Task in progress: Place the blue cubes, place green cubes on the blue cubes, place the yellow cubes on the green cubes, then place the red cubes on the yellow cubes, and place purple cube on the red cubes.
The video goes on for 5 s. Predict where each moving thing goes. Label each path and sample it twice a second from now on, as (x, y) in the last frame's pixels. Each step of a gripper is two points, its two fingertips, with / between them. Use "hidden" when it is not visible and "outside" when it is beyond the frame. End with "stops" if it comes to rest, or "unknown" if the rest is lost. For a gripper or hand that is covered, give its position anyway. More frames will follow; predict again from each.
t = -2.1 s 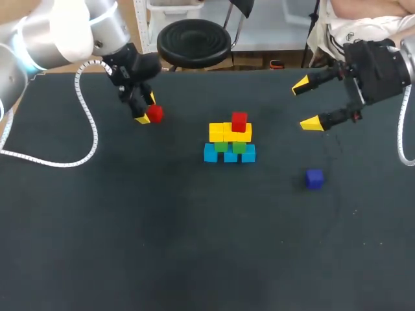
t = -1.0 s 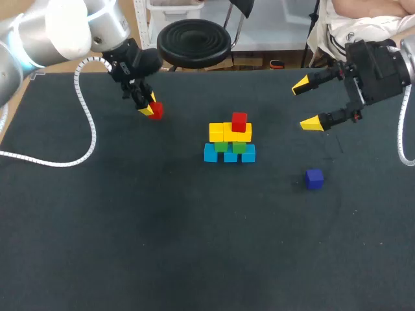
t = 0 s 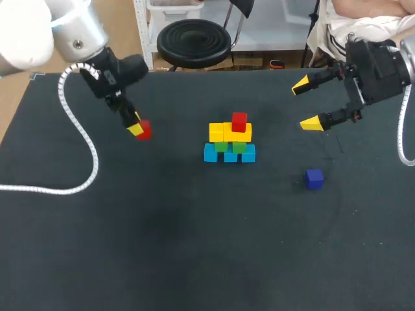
red cube: (143, 130) (161, 139) (157, 150) (153, 162) (150, 169) stops
robot's left gripper: (138, 126)/(139, 132) (155, 135)/(156, 143) (154, 139)/(156, 147) (150, 121)/(155, 145) (114, 94)/(118, 119) (124, 102)/(135, 124) (119, 104)/(129, 127) (129, 145)/(142, 169) (137, 187)/(157, 213) (136, 161)/(159, 184) (138, 160)/(161, 180)

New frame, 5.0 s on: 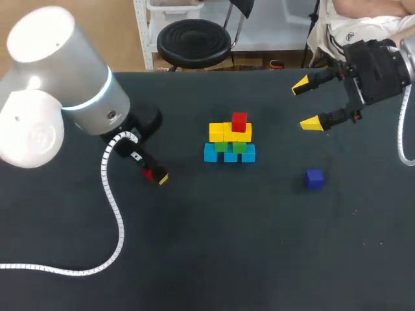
red cube: (150, 169) (150, 169) (150, 169) (150, 169) (150, 169) (150, 169) (151, 169) (154, 169) (171, 167) (182, 160) (185, 155)
robot's left gripper: (138, 160)/(161, 180) (140, 162)/(163, 180) (142, 158)/(163, 178) (137, 160)/(158, 181) (136, 164)/(157, 185) (136, 162)/(157, 181) (137, 162)/(155, 179) (144, 167)/(151, 174) (165, 169)/(168, 178) (177, 153)/(179, 162) (179, 151)/(181, 161)

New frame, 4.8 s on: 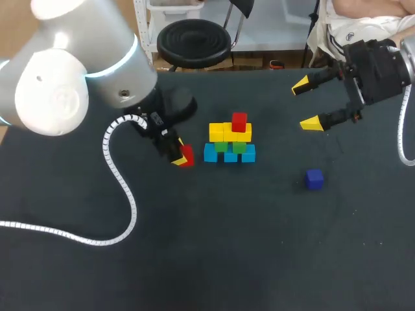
red cube: (185, 155) (185, 155) (196, 139) (206, 125) (217, 127) (224, 126) (223, 123) stops
robot's left gripper: (179, 151)/(181, 161) (179, 151)/(181, 161) (182, 128)/(184, 139) (205, 119)/(206, 130) (216, 121)/(217, 132) (221, 121)/(222, 131) (218, 116)/(219, 126) stops

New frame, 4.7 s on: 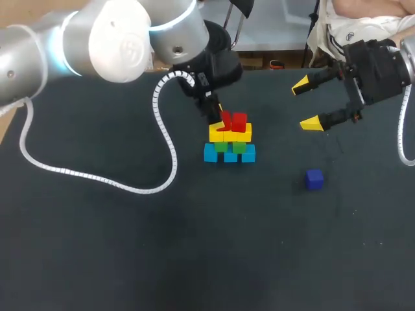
robot's left gripper: (219, 116)/(219, 125) (217, 115)/(218, 125) (218, 117)/(219, 126) (219, 117)/(220, 126) (220, 117)/(221, 126) (219, 116)/(220, 125) (219, 117)/(220, 126) (219, 118)/(220, 127) (219, 114)/(221, 131) (208, 99)/(215, 127) (201, 126)/(202, 140)

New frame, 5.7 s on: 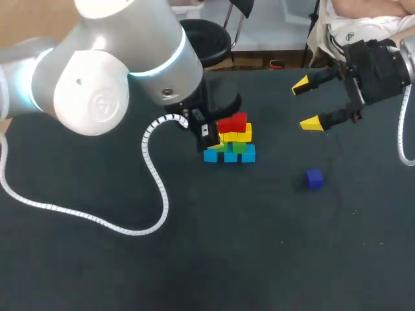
robot's left gripper: (217, 144)/(217, 144) (223, 137)/(223, 137) (222, 134)/(222, 134) (222, 132)/(222, 132) (222, 131)/(222, 131) (221, 129)/(221, 129) (220, 127)/(220, 127) (193, 116)/(197, 137) (182, 108)/(183, 134) (180, 105)/(182, 129) (180, 105)/(182, 128)
robot's right gripper: (301, 124)/(294, 92) (301, 124)/(294, 92) (301, 124)/(294, 92) (301, 124)/(294, 92) (301, 124)/(294, 92) (301, 124)/(294, 92) (301, 124)/(294, 92) (301, 124)/(294, 92) (301, 124)/(294, 92) (305, 123)/(297, 91) (326, 144)/(317, 112)

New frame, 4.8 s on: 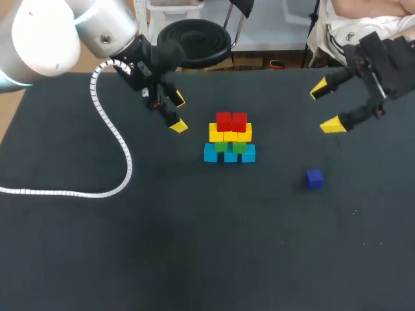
purple cube: (314, 179) (314, 179) (314, 179) (314, 179) (314, 179) (314, 179) (314, 179) (314, 179) (314, 179) (312, 168) (308, 158)
robot's right gripper: (322, 127)/(313, 97) (337, 168)/(327, 134) (347, 170)/(335, 138) (339, 197)/(325, 168) (339, 191)/(323, 163) (332, 190)/(317, 160) (321, 187)/(308, 161) (321, 190)/(308, 164) (317, 186)/(308, 169) (314, 173)/(310, 165) (305, 156)/(302, 147)

